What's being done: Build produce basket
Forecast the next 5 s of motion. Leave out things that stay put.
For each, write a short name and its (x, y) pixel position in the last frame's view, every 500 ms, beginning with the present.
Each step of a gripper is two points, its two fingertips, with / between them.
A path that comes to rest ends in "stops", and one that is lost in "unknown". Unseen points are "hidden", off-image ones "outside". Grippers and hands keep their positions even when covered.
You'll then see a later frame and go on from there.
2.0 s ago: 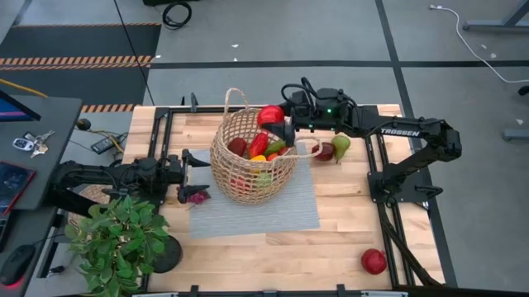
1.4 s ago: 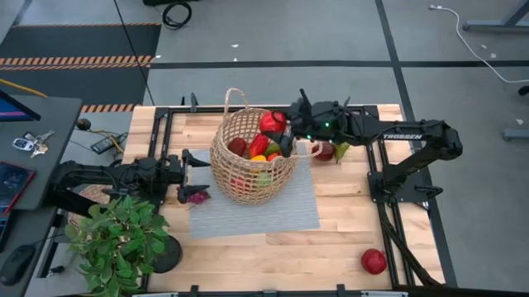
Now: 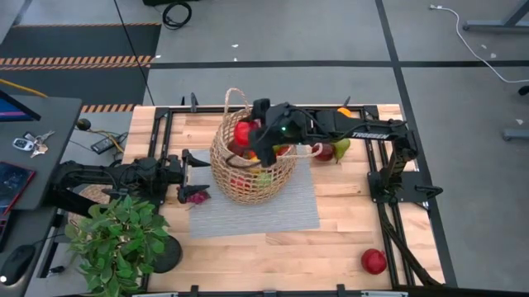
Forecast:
bright red apple: (247, 133) (251, 132) (255, 131) (256, 133) (256, 134) (256, 127) (255, 117) (266, 125) (262, 137) (252, 136) (247, 135)
robot's right gripper: (243, 145)/(240, 122) (247, 139)/(244, 116) (250, 145)/(249, 121) (252, 143)/(253, 121) (251, 148)/(252, 126) (241, 122)/(258, 112) (244, 121)/(260, 116) (258, 126)/(274, 117) (252, 142)/(267, 133) (244, 140)/(258, 131) (237, 143)/(250, 132)

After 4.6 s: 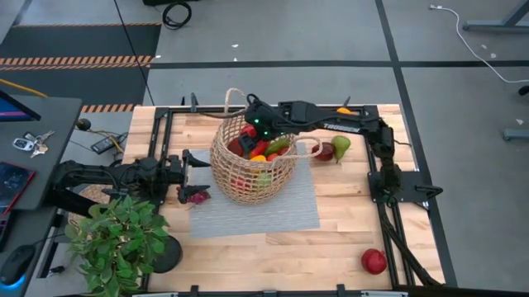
bright red apple: (250, 136) (246, 135) (240, 149) (235, 160) (234, 163) stops
robot's right gripper: (242, 142)/(256, 133) (237, 142)/(250, 131) (236, 144)/(250, 131) (245, 130)/(260, 117) (269, 134)/(286, 118) (284, 139)/(301, 123) (304, 142)/(319, 129) (320, 139)/(337, 131) (317, 127)/(332, 117) (334, 165)/(345, 149) (317, 168)/(326, 152)

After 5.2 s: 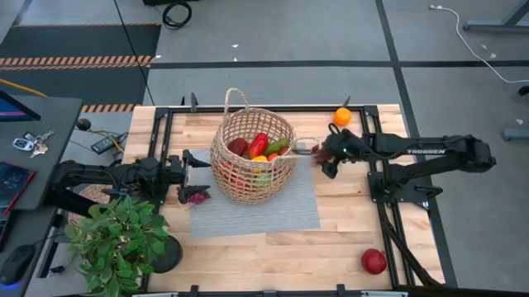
dark red onion: (323, 152) (323, 152) (324, 152) (325, 147) (323, 123) (322, 99) (298, 101) (284, 101) (280, 107) (275, 118) (265, 128)
robot's right gripper: (317, 163)/(326, 146) (313, 157)/(322, 140) (314, 159)/(323, 143) (318, 161)/(325, 147) (310, 143)/(320, 130) (310, 104)/(324, 89) (289, 100)/(295, 88) (274, 101)/(279, 90) (270, 114)/(276, 95) (270, 128)/(275, 102) (259, 139)/(257, 119)

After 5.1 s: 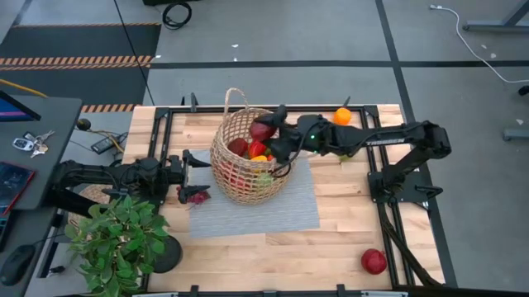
dark red onion: (263, 130) (256, 130) (255, 131) (254, 123) (260, 124) (258, 125) (253, 133) (250, 140) (246, 148) stops
robot's right gripper: (257, 140)/(254, 121) (252, 139)/(248, 124) (249, 141)/(248, 121) (248, 130)/(248, 110) (258, 127)/(252, 116) (252, 126)/(257, 111) (244, 138)/(251, 123) (244, 149)/(248, 133) (245, 165)/(243, 147) (245, 154)/(245, 134) (254, 136)/(257, 114)

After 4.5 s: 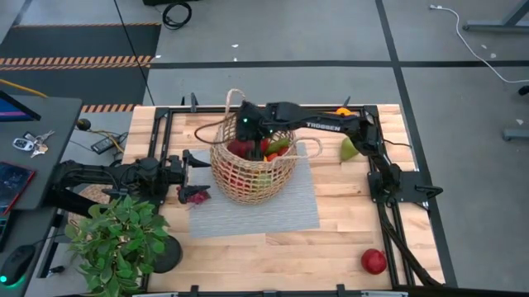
orange: (342, 116) (342, 116) (342, 116) (342, 116) (342, 116) (342, 116) (342, 119) (340, 122) (333, 120) (305, 102) (289, 99)
robot's right gripper: (245, 154)/(245, 134) (254, 136)/(257, 114) (272, 110)/(282, 93) (313, 100)/(329, 94) (326, 110)/(342, 104) (331, 115)/(348, 110) (334, 118)/(351, 115) (328, 126)/(344, 122) (323, 122)/(336, 119) (298, 98)/(307, 93) (282, 99)/(284, 93)

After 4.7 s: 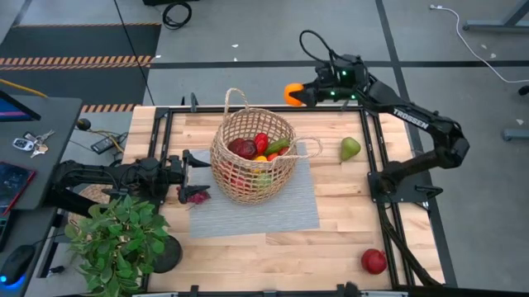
orange: (294, 94) (285, 103) (275, 112) (267, 118) (262, 119) (256, 120) (259, 114) (254, 127) (253, 134) (253, 137) (263, 136)
robot's right gripper: (289, 94)/(296, 89) (278, 106)/(278, 96) (268, 122)/(270, 102) (268, 133)/(267, 112) (259, 135)/(254, 120) (254, 134)/(250, 120) (254, 115)/(266, 102) (248, 131)/(255, 123) (243, 136)/(251, 126) (245, 143)/(250, 129) (248, 134)/(255, 115)

